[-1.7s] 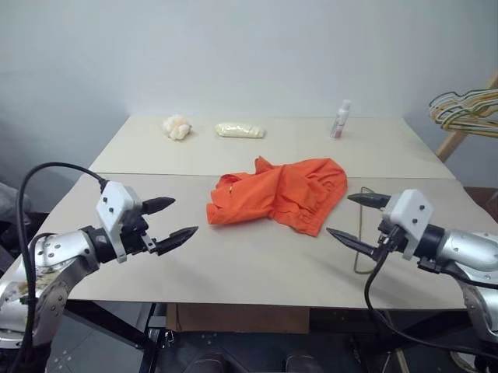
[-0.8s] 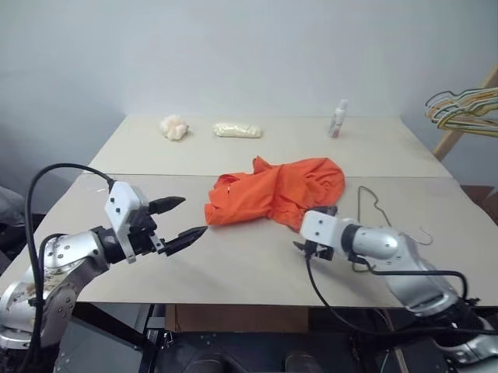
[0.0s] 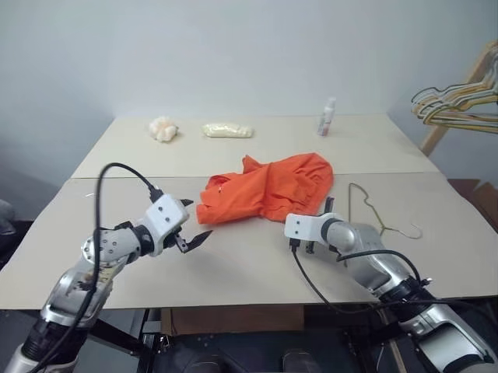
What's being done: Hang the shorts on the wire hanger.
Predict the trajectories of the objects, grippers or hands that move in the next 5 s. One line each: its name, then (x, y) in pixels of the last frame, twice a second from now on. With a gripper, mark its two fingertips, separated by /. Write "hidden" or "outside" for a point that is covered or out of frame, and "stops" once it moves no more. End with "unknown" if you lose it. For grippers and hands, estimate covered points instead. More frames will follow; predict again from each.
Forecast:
orange shorts: (268, 190) (265, 192) (263, 194) (248, 189) (239, 176) (230, 163) (227, 216) (228, 232) (237, 242) stops
olive wire hanger: (369, 226) (357, 221) (345, 217) (336, 213) (331, 209) (326, 206) (329, 213) (335, 214) (345, 217) (354, 213) (363, 209)
left gripper: (194, 201)/(213, 230) (199, 206)/(209, 223) (204, 211)/(205, 215) (189, 207)/(190, 211) (184, 192)/(185, 196) (180, 176)/(181, 180) (178, 269)/(178, 272) (188, 295)/(187, 305) (191, 267)/(186, 312) (202, 242)/(203, 285) (213, 216)/(220, 257)
right gripper: (306, 223)/(304, 227) (313, 223)/(312, 227) (321, 223)/(320, 227) (310, 206)/(309, 210) (307, 182)/(306, 185) (303, 157)/(303, 160) (292, 216)/(291, 219) (308, 242)/(308, 250) (338, 248)/(335, 279) (350, 242)/(347, 263) (361, 235)/(359, 247)

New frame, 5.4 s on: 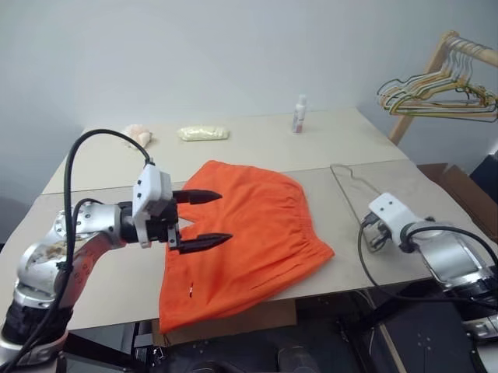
orange shorts: (240, 243) (233, 246) (224, 250) (219, 250) (219, 250) (226, 249) (233, 246) (231, 246) (229, 246) (231, 246) (240, 243)
olive wire hanger: (370, 206) (298, 156) (275, 164) (273, 164) (272, 155) (272, 166) (269, 173) (310, 191) (361, 210) (356, 228) (353, 224)
left gripper: (223, 196)/(233, 235) (219, 139)/(233, 173) (234, 180)/(240, 211) (234, 198)/(234, 202) (231, 190)/(231, 194) (229, 194)/(228, 198) (227, 201)/(226, 205) (222, 196)/(222, 214) (215, 189)/(216, 224) (216, 207)/(215, 247) (215, 212)/(215, 252)
right gripper: (370, 230)/(368, 234) (344, 166)/(343, 169) (321, 164)/(321, 168) (320, 163)/(319, 167) (317, 158)/(314, 185) (330, 148)/(324, 183) (312, 186)/(310, 204) (337, 221)/(335, 228) (371, 258)/(370, 260) (363, 277)/(361, 281) (356, 268)/(356, 271)

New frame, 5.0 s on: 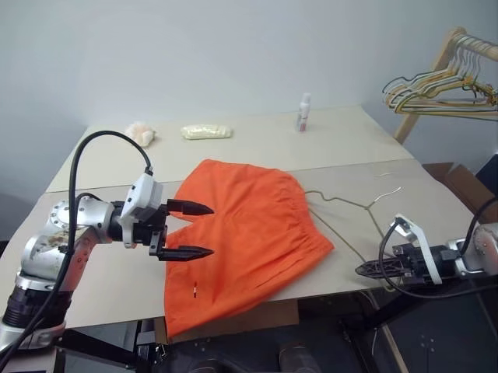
orange shorts: (240, 243) (244, 247) (248, 244) (247, 246) (245, 244) (245, 239) (252, 226) (237, 236) (229, 243) (224, 245) (220, 247)
olive wire hanger: (353, 224) (340, 233) (337, 218) (328, 231) (328, 232) (323, 212) (324, 176) (268, 173) (255, 178) (253, 177) (250, 176)
left gripper: (215, 212)/(215, 252) (213, 214)/(212, 254) (209, 219)/(209, 259) (205, 223)/(206, 265) (206, 224)/(206, 266) (208, 223)/(207, 264) (210, 221)/(209, 263) (195, 182)/(192, 225) (209, 152)/(202, 190) (210, 169)/(204, 195) (205, 185)/(202, 197)
right gripper: (356, 268)/(356, 271) (350, 280)/(350, 283) (346, 261)/(345, 264) (341, 277)/(340, 280) (337, 276)/(337, 279) (325, 248)/(325, 251) (330, 215)/(329, 218) (301, 207)/(300, 211) (296, 211)/(294, 216) (301, 202)/(297, 212) (308, 189)/(301, 207)

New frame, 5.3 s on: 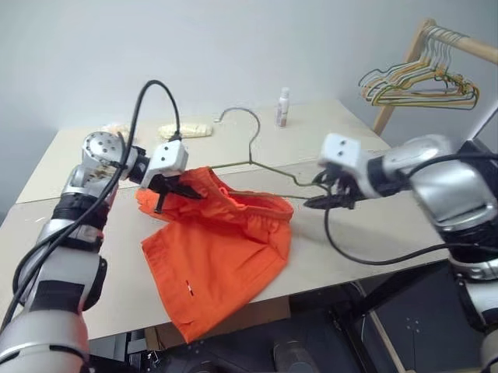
orange shorts: (217, 248) (216, 247) (218, 247) (222, 251) (231, 253) (235, 254) (234, 254) stops
olive wire hanger: (248, 175) (242, 166) (243, 164) (235, 174) (231, 187) (230, 202) (233, 202) (237, 202) (240, 204) (238, 208) (241, 209)
left gripper: (202, 194)/(201, 198) (199, 198)/(198, 202) (200, 199)/(200, 202) (192, 205)/(191, 208) (189, 211)/(188, 214) (186, 217)/(186, 220) (191, 218)/(191, 221) (196, 217)/(195, 220) stops
right gripper: (312, 182)/(303, 204) (340, 203)/(322, 223) (281, 227)/(277, 233) (282, 226)/(281, 229) (298, 219)/(298, 222) (306, 212)/(303, 219) (310, 202)/(299, 219) (291, 189)/(277, 215) (259, 184)/(248, 212) (286, 202)/(278, 229) (286, 214)/(280, 238)

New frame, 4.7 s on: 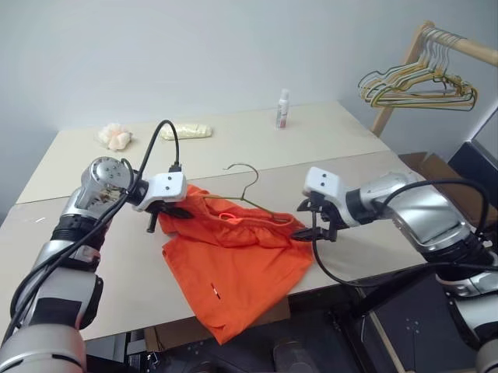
orange shorts: (233, 257) (233, 258) (233, 258) (267, 245) (308, 228) (375, 201) (424, 185) (430, 189) (426, 201) (430, 206) (432, 205)
olive wire hanger: (237, 210) (244, 209) (244, 207) (305, 194) (380, 176) hidden hidden hidden hidden hidden hidden
left gripper: (193, 215)/(192, 218) (201, 213)/(200, 216) (202, 213)/(201, 216) (220, 161)/(227, 175) (241, 98)/(259, 125) (259, 95)/(277, 123) (264, 98)/(283, 128) (266, 102)/(283, 133) (266, 108)/(282, 140) (265, 113)/(281, 145) (252, 125)/(269, 156)
right gripper: (296, 210)/(290, 236) (279, 217)/(273, 239) (281, 225)/(279, 230) (319, 224)/(318, 229) (366, 222)/(366, 226) (413, 189)/(413, 193) (449, 164)/(448, 168) (464, 157)/(463, 160) (467, 161)/(466, 165) (472, 161)/(482, 176) outside

